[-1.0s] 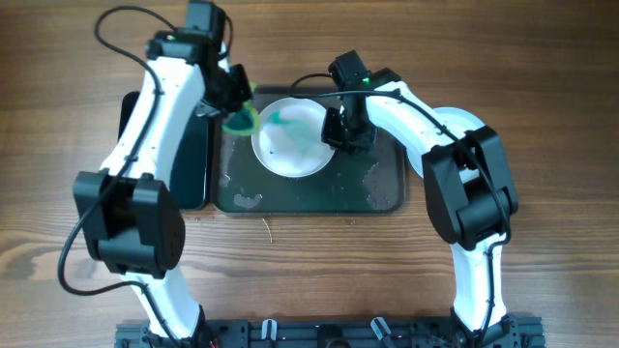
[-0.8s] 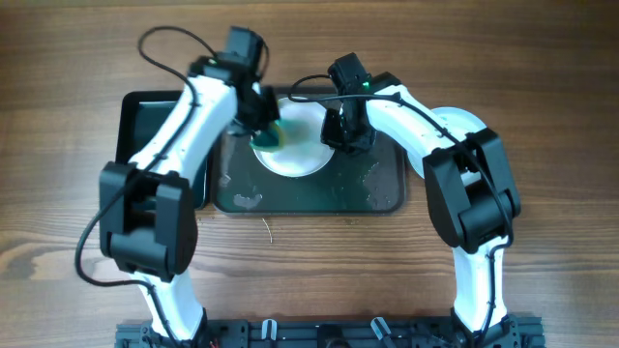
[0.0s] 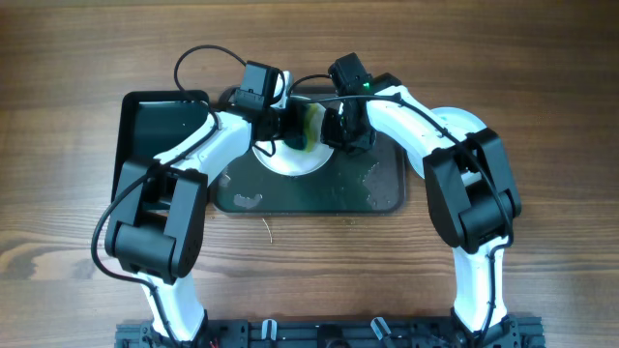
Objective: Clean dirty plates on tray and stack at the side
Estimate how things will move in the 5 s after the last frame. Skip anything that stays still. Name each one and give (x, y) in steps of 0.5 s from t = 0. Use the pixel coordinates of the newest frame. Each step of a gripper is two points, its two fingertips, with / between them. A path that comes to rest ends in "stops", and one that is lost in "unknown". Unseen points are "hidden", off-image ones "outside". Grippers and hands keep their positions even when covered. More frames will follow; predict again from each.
white plate: (293, 136) (290, 141) (287, 142) (303, 136) (326, 131) (341, 130) (366, 130) (452, 144) stops
green and yellow sponge: (305, 127) (288, 142) (273, 150) (256, 132) (253, 119) (253, 119) (253, 119) (253, 119) (206, 130) (175, 152) (178, 157)
robot's left gripper: (299, 125)/(300, 125) (270, 141)/(270, 141) (274, 145)/(274, 145) (253, 110)/(254, 110) (249, 103)/(249, 103) (249, 104)/(249, 104) (248, 105)/(249, 105) (248, 106)/(248, 106) (196, 111)/(197, 111) (172, 144)/(173, 144) (132, 123)/(183, 116)
robot's right gripper: (332, 147)/(332, 147) (327, 147)/(328, 147) (326, 146)/(326, 146) (329, 147)/(330, 148) (383, 115)/(383, 115) (380, 105)/(381, 105) (411, 117)/(411, 117) (504, 156)/(505, 156) (455, 124)/(486, 135) (411, 125)/(444, 130) (411, 123)/(456, 128)

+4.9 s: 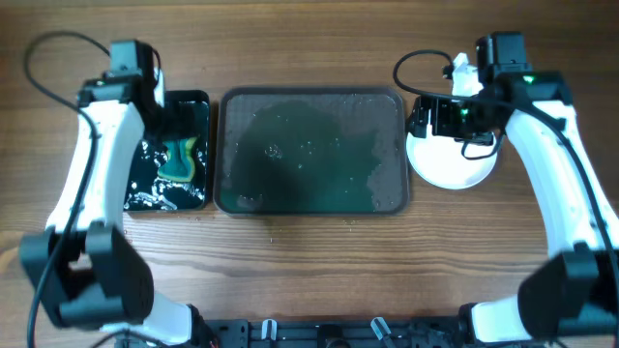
robot's left gripper: (139, 138)/(188, 132) (119, 107)/(173, 97) (119, 108)/(173, 97) (119, 108)/(174, 98) (119, 108)/(174, 98) (119, 108)/(174, 98) (118, 107)/(173, 97) (144, 157)/(200, 155) (174, 189)/(224, 192) (156, 187)/(208, 184) (156, 187)/(208, 184)
robot's right gripper: (408, 125)/(453, 131) (442, 141)/(497, 140) (442, 132)/(505, 108) (429, 180)/(483, 165) (424, 185)/(473, 174) stops

